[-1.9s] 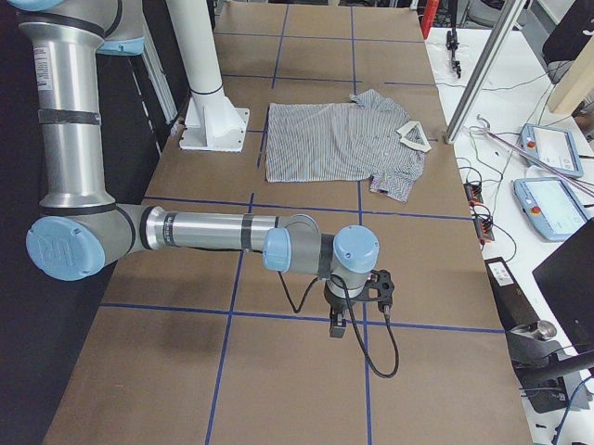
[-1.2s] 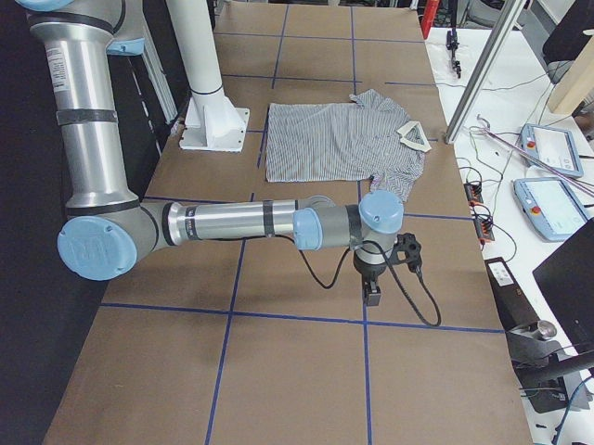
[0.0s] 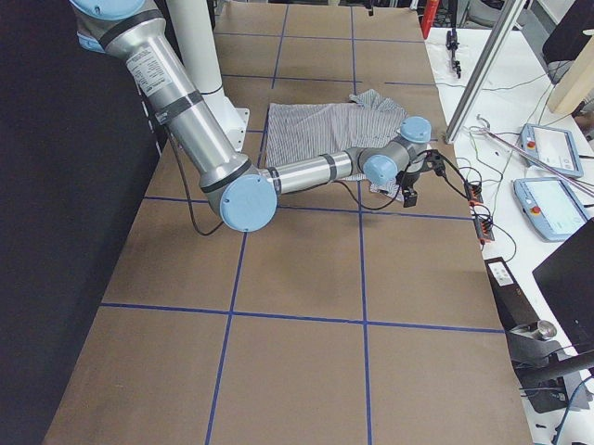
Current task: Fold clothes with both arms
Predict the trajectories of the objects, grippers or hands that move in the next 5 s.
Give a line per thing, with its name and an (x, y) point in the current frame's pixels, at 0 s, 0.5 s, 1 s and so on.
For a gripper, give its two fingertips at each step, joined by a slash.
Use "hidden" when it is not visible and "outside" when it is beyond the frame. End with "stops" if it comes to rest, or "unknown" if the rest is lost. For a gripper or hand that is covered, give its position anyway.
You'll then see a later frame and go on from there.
robot's right gripper: (398, 185)/(405, 206) (405, 184)/(413, 203) (403, 184)/(410, 201) (401, 189)/(408, 205) (400, 192)/(406, 206) (400, 195)/(405, 206) (403, 197)/(403, 197) (402, 178)/(402, 178) (394, 153)/(395, 154) (393, 146)/(393, 146) (393, 147)/(393, 148)

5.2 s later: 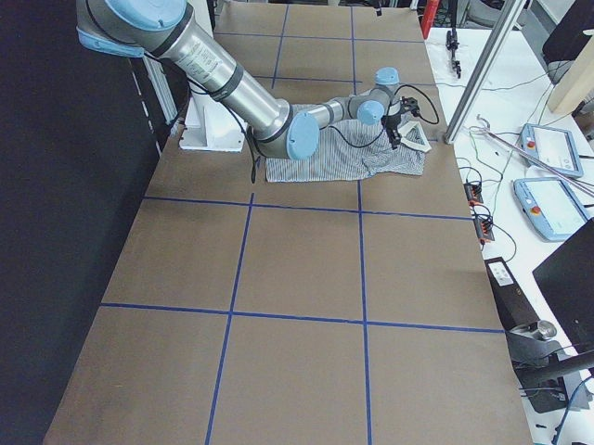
robot's left gripper: (382, 8)/(379, 17) (381, 28)/(380, 38) (373, 65)/(375, 75) (369, 83)/(371, 93) (368, 88)/(371, 98) (370, 87)/(372, 97) (372, 89)/(373, 95) (373, 91)/(373, 95) (375, 90)/(375, 91) (380, 89)/(380, 89) (374, 112)/(375, 113)
robot's right gripper: (392, 144)/(394, 148) (387, 130)/(392, 145) (381, 136)/(383, 153) (378, 143)/(380, 162) (377, 144)/(379, 162) stops

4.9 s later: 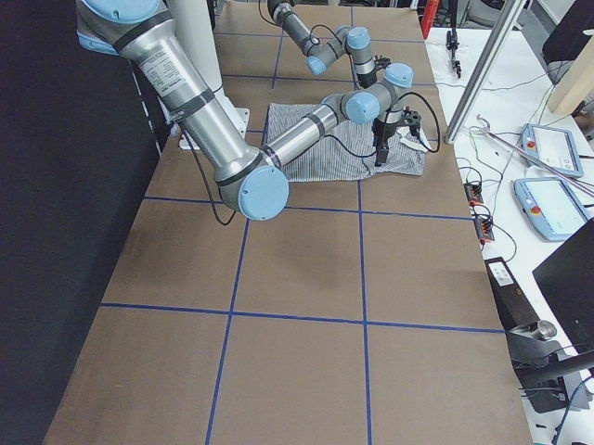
robot's left gripper: (374, 108)/(374, 109) (381, 117)/(381, 117) (380, 112)/(385, 118) (358, 99)/(363, 107) (332, 78)/(334, 87) (328, 73)/(330, 81) (328, 72)/(330, 80) (328, 72)/(329, 79) (328, 72)/(329, 79) (328, 72)/(329, 79) (309, 84)/(312, 92)
robot's right gripper: (375, 147)/(377, 166) (375, 147)/(377, 166) (373, 150)/(375, 169) (359, 166)/(359, 186) (315, 167)/(312, 186) (289, 168)/(285, 185) (281, 169)/(277, 186) (275, 170)/(272, 186) (272, 177)/(270, 183) (270, 176)/(270, 177) (270, 168)/(270, 169)

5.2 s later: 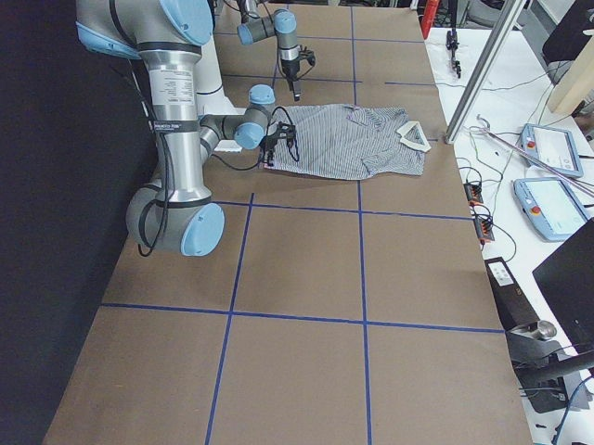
striped polo shirt: (344, 142) (345, 142) (345, 142) (345, 142) (345, 142) (345, 141) (339, 139) (329, 136) (315, 135) (322, 136) (330, 137)
robot's left gripper: (292, 92)/(296, 102) (265, 102)/(271, 113) (265, 102)/(271, 113) (266, 103)/(272, 114) (268, 106)/(272, 113) (271, 109)/(271, 109) (274, 101)/(274, 101) (262, 93)/(262, 93) (248, 83)/(248, 83) (263, 79)/(263, 80) (298, 71)/(298, 71)
robot's right gripper: (271, 165)/(271, 166) (273, 160)/(272, 161) (274, 159)/(274, 160) (275, 158)/(275, 159) (275, 158)/(274, 159) (274, 158)/(274, 158) (269, 152)/(269, 152) (248, 142)/(248, 142) (240, 142)/(240, 143) (259, 141)/(259, 141) (301, 140)/(301, 141)

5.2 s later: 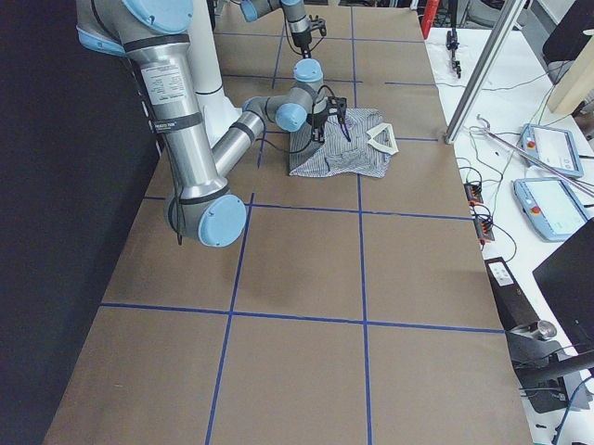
striped polo shirt: (334, 137) (345, 140) (350, 139) stops
robot's left gripper: (310, 72)/(310, 72) (340, 77)/(340, 78) (363, 85)/(363, 86) (368, 91)/(369, 91) (368, 88)/(371, 94) (365, 84)/(371, 93) (361, 78)/(366, 87) stops
robot's right gripper: (321, 141)/(321, 142) (358, 146)/(358, 147) (383, 158)/(383, 158) (387, 154)/(387, 155) (387, 155)/(387, 156) (382, 152)/(380, 169) (350, 158)/(346, 177) (320, 159)/(316, 176) (317, 163)/(313, 180) (320, 164)/(317, 180) (318, 173)/(318, 176)

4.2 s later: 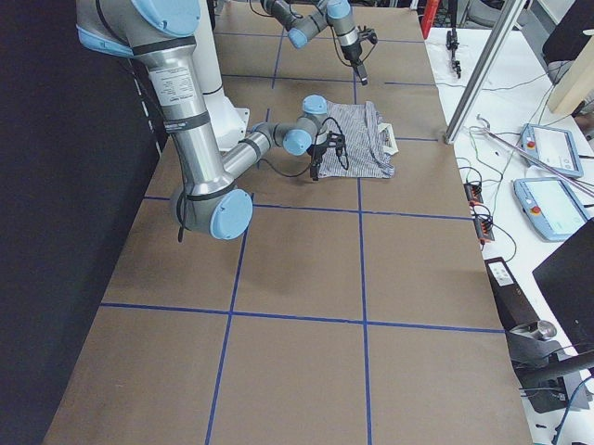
striped polo shirt: (354, 140) (353, 140) (352, 141) (348, 142) (322, 153) (296, 164) (291, 166) stops
robot's left gripper: (359, 77)/(365, 86) (359, 77)/(365, 86) (359, 77)/(364, 86) (359, 77)/(364, 86) (356, 78)/(361, 86) (350, 82)/(355, 90) (320, 100)/(326, 109) (296, 110)/(305, 120) (287, 113)/(296, 124) (287, 116)/(294, 124) (290, 121)/(291, 122)
robot's right gripper: (319, 163)/(316, 180) (320, 167)/(317, 180) (318, 174)/(318, 174) (310, 173)/(310, 173) (263, 180)/(263, 181) (235, 171)/(234, 176) (272, 138)/(264, 156) (303, 125)/(297, 146) (308, 124)/(303, 146) stops

